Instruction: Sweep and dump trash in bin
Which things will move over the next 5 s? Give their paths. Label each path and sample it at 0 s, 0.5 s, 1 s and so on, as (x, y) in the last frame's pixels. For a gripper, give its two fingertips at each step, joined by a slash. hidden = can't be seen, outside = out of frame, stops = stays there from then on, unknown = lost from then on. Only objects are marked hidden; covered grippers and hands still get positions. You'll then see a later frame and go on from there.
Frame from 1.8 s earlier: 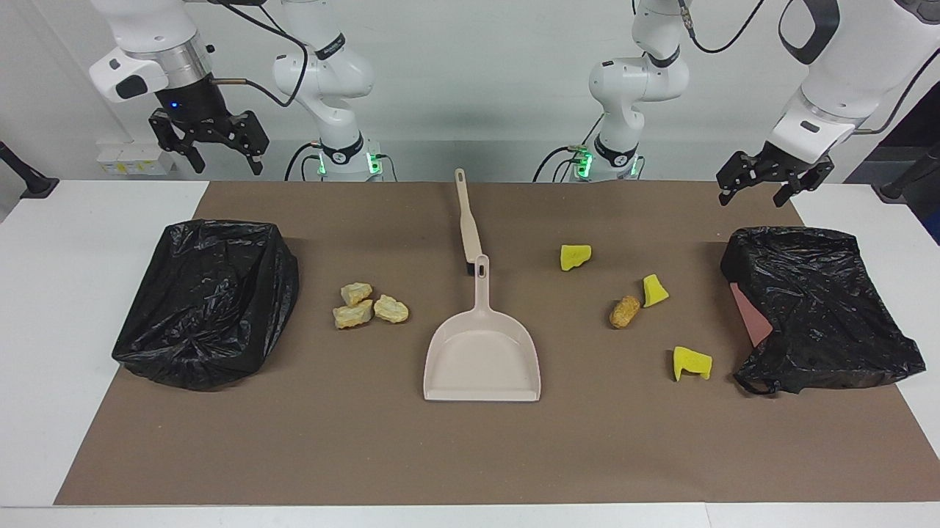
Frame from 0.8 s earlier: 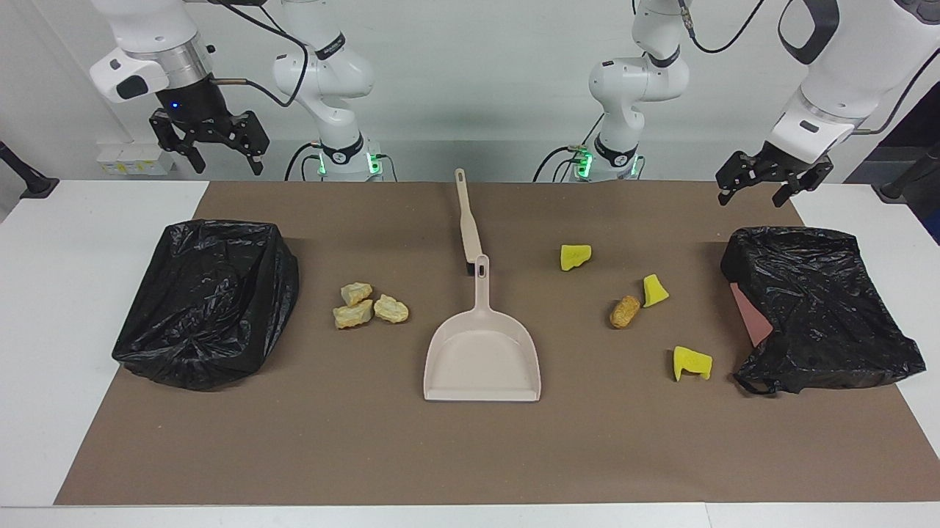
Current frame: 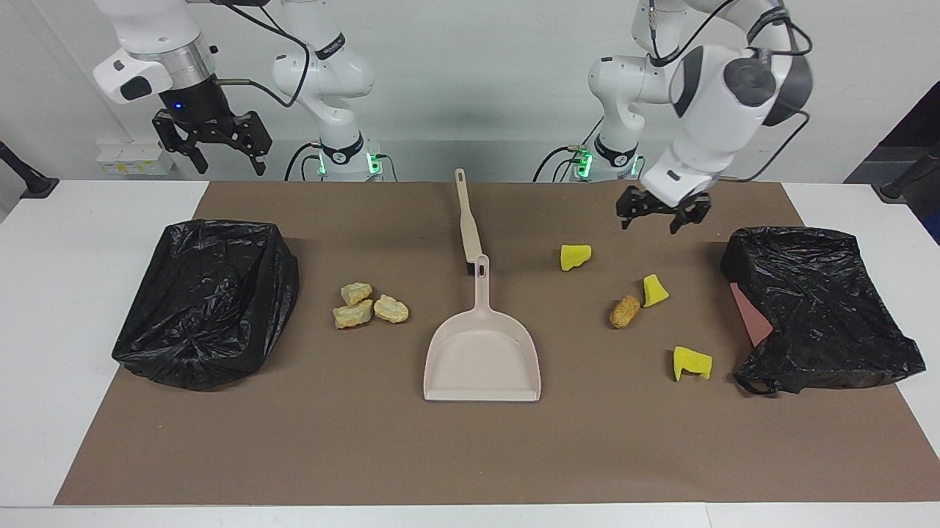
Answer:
beige hand brush: (468, 226) (468, 226) (468, 226) (468, 226) (468, 226) (465, 229) (519, 240) (563, 254) (640, 294) (719, 322) (718, 329)
robot's left gripper: (587, 228)/(630, 231) (524, 209)/(563, 213) (471, 193)/(507, 197) (450, 200)/(484, 203) (448, 203)/(471, 205) (460, 205)/(470, 205) (505, 206)/(515, 204) (564, 235)/(574, 231) (631, 271)/(642, 268) (698, 294)/(710, 292) (717, 305)/(729, 306)
robot's right gripper: (212, 171)/(266, 172) (209, 171)/(262, 173) (209, 171)/(262, 173) (209, 172)/(263, 173) (209, 172)/(263, 173) (209, 171)/(262, 173) (211, 173)/(264, 174) (219, 172)/(273, 172) (315, 210)/(365, 211) (436, 277)/(480, 280) (457, 289)/(496, 290)

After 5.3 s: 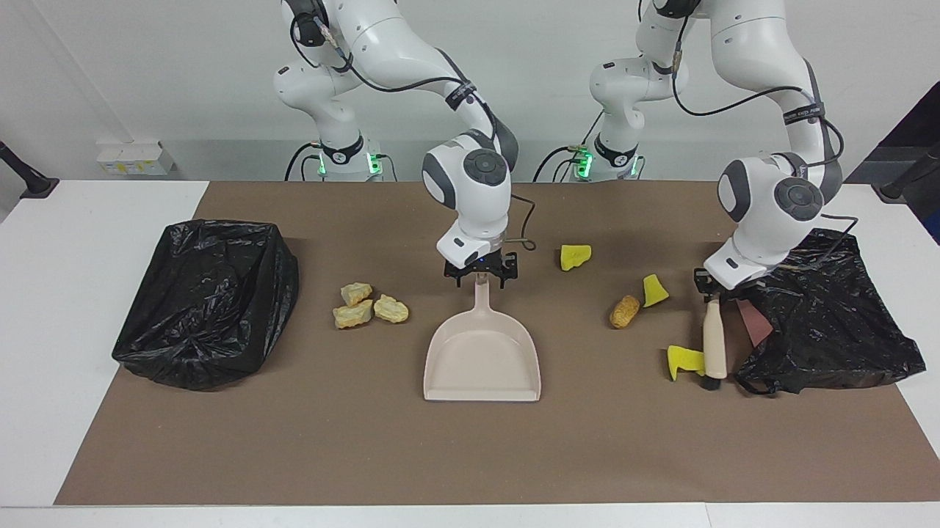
beige hand brush: (714, 333) (644, 307) (610, 289) (580, 276) (635, 265) (671, 261) (642, 254) (578, 251) (527, 247) (518, 236) (532, 232)
beige dustpan: (482, 346) (482, 349) (460, 339) (472, 292) (467, 269) (484, 264) (486, 265) (486, 265) (486, 265) (486, 265) (457, 267)
yellow sponge chunk: (574, 257) (574, 257) (574, 257) (569, 250) (568, 249) (568, 249) (568, 249) (535, 246) (493, 244) (495, 245) (477, 249)
yellow sponge wedge: (654, 290) (646, 286) (641, 280) (639, 280) (639, 280) (639, 280) (614, 279) (565, 284) (517, 290) (491, 290) (453, 293)
notched yellow sponge piece: (686, 361) (606, 330) (569, 307) (539, 291) (538, 290) (543, 289) (543, 289) (530, 291) (511, 295) (508, 297) (472, 298)
brown nugget: (624, 311) (618, 305) (585, 282) (572, 263) (574, 264) (574, 264) (574, 264) (548, 266) (505, 269) (488, 270) (456, 270)
robot's left gripper: (705, 299)/(717, 301) (654, 277)/(665, 282) (628, 261)/(637, 267) (596, 251)/(605, 257) (640, 232)/(651, 236) (681, 227)/(692, 228) (630, 231)/(640, 230) (557, 226)/(566, 224) (505, 221)/(514, 221) (502, 207)/(512, 208) (547, 201)/(557, 201)
robot's right gripper: (462, 284)/(500, 286) (473, 286)/(486, 286) (412, 280)/(425, 274) (405, 269)/(411, 259) (401, 265)/(402, 254) (422, 258)/(424, 247) stops

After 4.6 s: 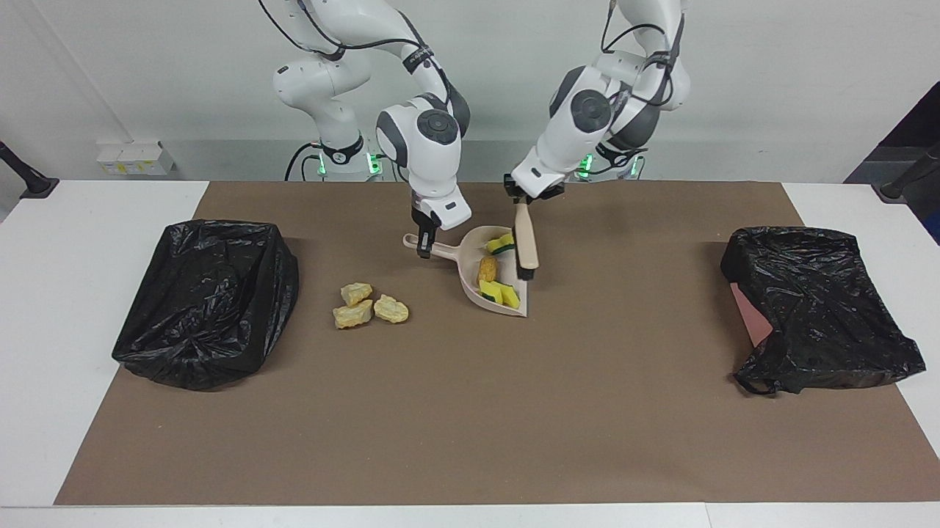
beige hand brush: (524, 233) (535, 232) (545, 230) (516, 230) (509, 231) stops
beige dustpan: (486, 265) (447, 268) (408, 270) (269, 262) (184, 246) (159, 246) (147, 245) (175, 230) (229, 206) (324, 241) (416, 297)
yellow sponge chunk: (501, 245) (470, 251) (438, 257) (306, 249) (224, 231) (215, 234) (224, 242) stops
yellow sponge wedge: (491, 290) (441, 293) (392, 296) (237, 288) (177, 268) (212, 269) (225, 271) stops
notched yellow sponge piece: (508, 296) (460, 299) (412, 302) (262, 294) (182, 275) (170, 281) (190, 293) (199, 293) stops
brown nugget: (488, 270) (446, 270) (403, 270) (263, 260) (183, 243) (184, 251) (202, 265) (198, 267) (190, 266) stops
robot's left gripper: (513, 203)/(523, 204) (549, 202)/(559, 202) (533, 202)/(543, 201) (500, 206)/(509, 206) (495, 210)/(514, 210) (542, 235)/(579, 234) (638, 239)/(680, 245) (701, 225)/(750, 228) (721, 202)/(772, 204) stops
robot's right gripper: (425, 258)/(427, 248) (413, 254)/(416, 244) (337, 241)/(345, 231) (181, 225)/(195, 216) (89, 200)/(102, 190) (61, 212)/(70, 200) (51, 214)/(58, 201) (40, 185)/(46, 171) (138, 149)/(148, 138) (263, 174)/(278, 168) (386, 226)/(400, 224)

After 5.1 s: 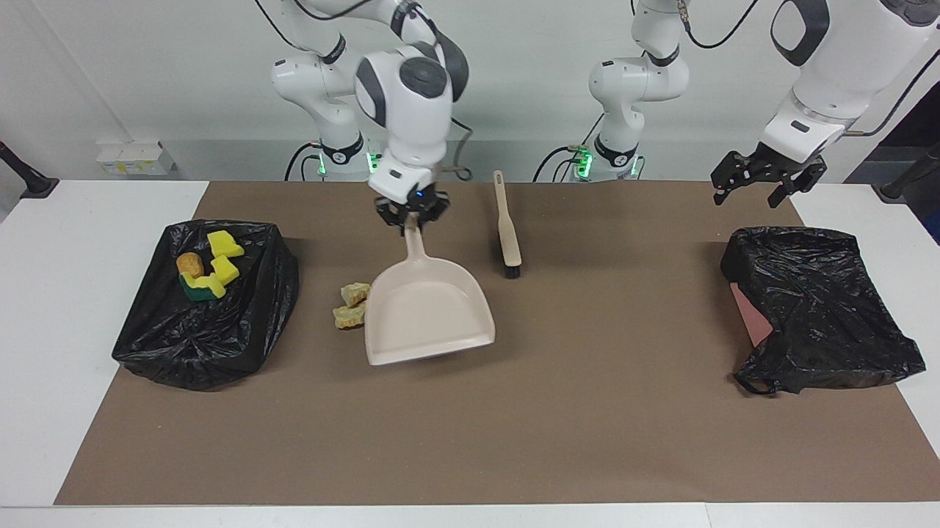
beige hand brush: (507, 230) (507, 230) (507, 230) (507, 230) (507, 230) (507, 230) (507, 230) (507, 230) (486, 230) (421, 237) (357, 256)
beige dustpan: (426, 304) (498, 343) (524, 361) stops
robot's left gripper: (720, 201)/(771, 203) (721, 201)/(772, 202) (721, 200)/(772, 202) (721, 200)/(772, 202) (721, 200)/(772, 202) (721, 200)/(772, 202) (721, 200)/(772, 202) (711, 206)/(760, 207) (679, 223)/(728, 223) (608, 257)/(653, 255) (542, 283)/(584, 281)
robot's right gripper: (400, 233)/(414, 231) (481, 274)/(495, 274) (507, 295)/(521, 294) (495, 284)/(527, 282) (484, 218)/(523, 215) (479, 194)/(513, 191) (479, 192)/(511, 188) (493, 198)/(506, 196) (488, 200)/(498, 200) (422, 192)/(433, 192) (330, 213)/(342, 214)

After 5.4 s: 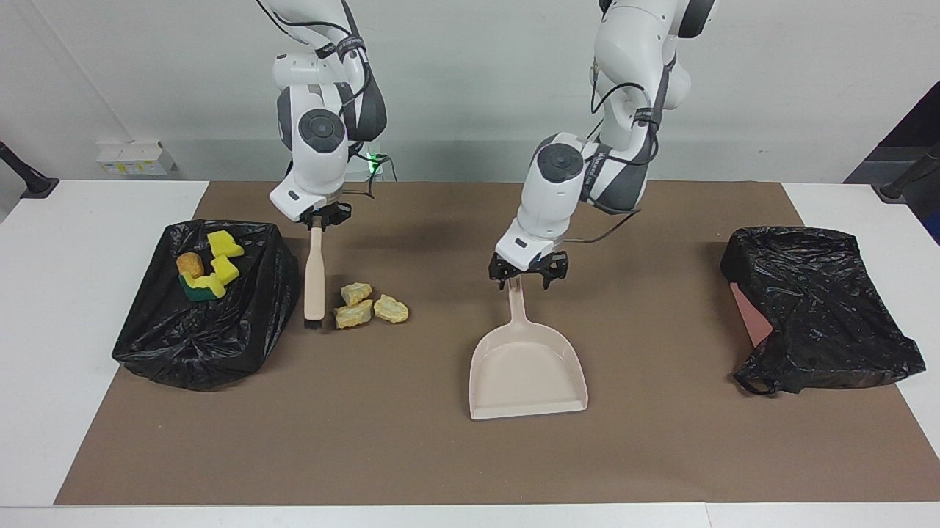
beige hand brush: (314, 274) (335, 272) (365, 270) (348, 271) (354, 272) (390, 270) (431, 260) (465, 250) (465, 261) (449, 284) (465, 271)
beige dustpan: (527, 364) (535, 366) (545, 368) (547, 330) (543, 280) (526, 262) (521, 268) (516, 273) (512, 276) stops
pale bread piece: (355, 293) (368, 290) (386, 285) (385, 285) (389, 284) (411, 281) (455, 269) (483, 261) stops
pale bread piece: (352, 314) (368, 310) (389, 305) (388, 305) (392, 305) (416, 302) (465, 287) (501, 272) (511, 269) stops
pale bread piece: (391, 309) (403, 308) (420, 305) (420, 305) (423, 305) (442, 307) (461, 310) (464, 308) (466, 306) (469, 304) (494, 297)
robot's left gripper: (503, 288)/(543, 287) (496, 298)/(524, 297) (527, 302)/(541, 302) (551, 264)/(564, 267) (567, 222)/(578, 227) (566, 215)/(575, 223) (568, 225)/(576, 233) (565, 233)/(572, 242) (562, 236)/(570, 245) (560, 241)/(567, 249) (558, 242)/(565, 251)
robot's right gripper: (311, 228)/(322, 228) (325, 232)/(337, 233) (362, 226)/(373, 226) (342, 224)/(353, 225) (347, 226)/(358, 227) (380, 227)/(391, 227) (406, 225)/(415, 220) (451, 208)/(459, 202) (417, 227)/(428, 224) (395, 264)/(405, 260) (447, 227)/(456, 223)

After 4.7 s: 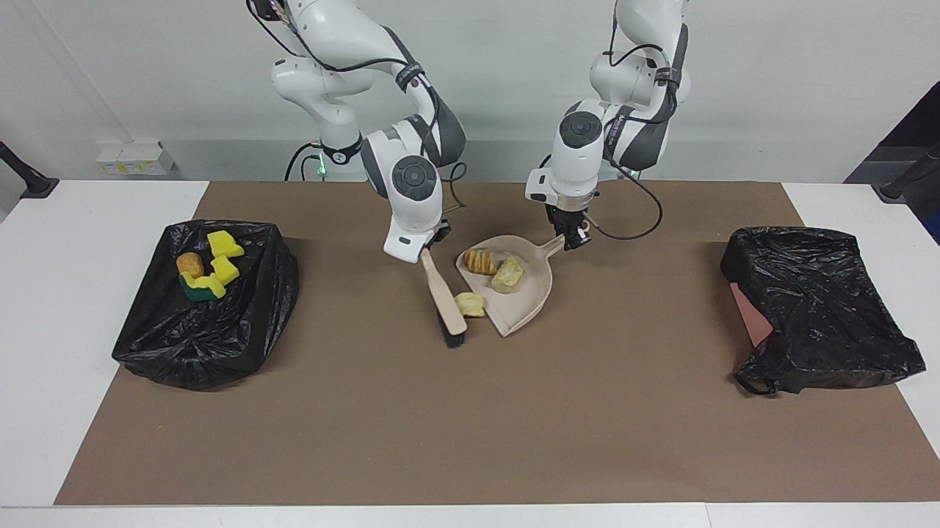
beige hand brush: (442, 293) (480, 257) (426, 232) (429, 212) (464, 219) (480, 222) stops
beige dustpan: (508, 279) (507, 279) (518, 276) (550, 277) (609, 276) (681, 272) (765, 253) (822, 256) (854, 266) (880, 260) (872, 260)
pale bread piece: (480, 263) (493, 257) (496, 262) (528, 263) (583, 259) (651, 256) (734, 235) (784, 243) (780, 254) (762, 259) (759, 260)
pale bread piece: (508, 274) (517, 268) (528, 267) (563, 268) (620, 266) (691, 264) (775, 245) (829, 249) (835, 263) (809, 273) (797, 276)
pale bread piece: (470, 304) (509, 292) (510, 289) (544, 292) (604, 292) (677, 290) (757, 267) (800, 274) (791, 287) (778, 291) (780, 290)
robot's left gripper: (560, 241)/(567, 250) (558, 243)/(565, 252) (575, 251)/(581, 261) (612, 253)/(619, 264) (672, 244)/(681, 256) (744, 245)/(754, 257) (836, 224)/(846, 236) (923, 216)/(932, 229) outside outside outside
robot's right gripper: (415, 252)/(425, 249) (459, 216)/(468, 212) (416, 187)/(427, 185) (421, 168)/(432, 168) (459, 184)/(469, 184) (471, 188)/(480, 188) (466, 192)/(480, 192) (456, 198)/(491, 197) (400, 235)/(441, 235) (320, 256)/(363, 260) (233, 224)/(283, 228)

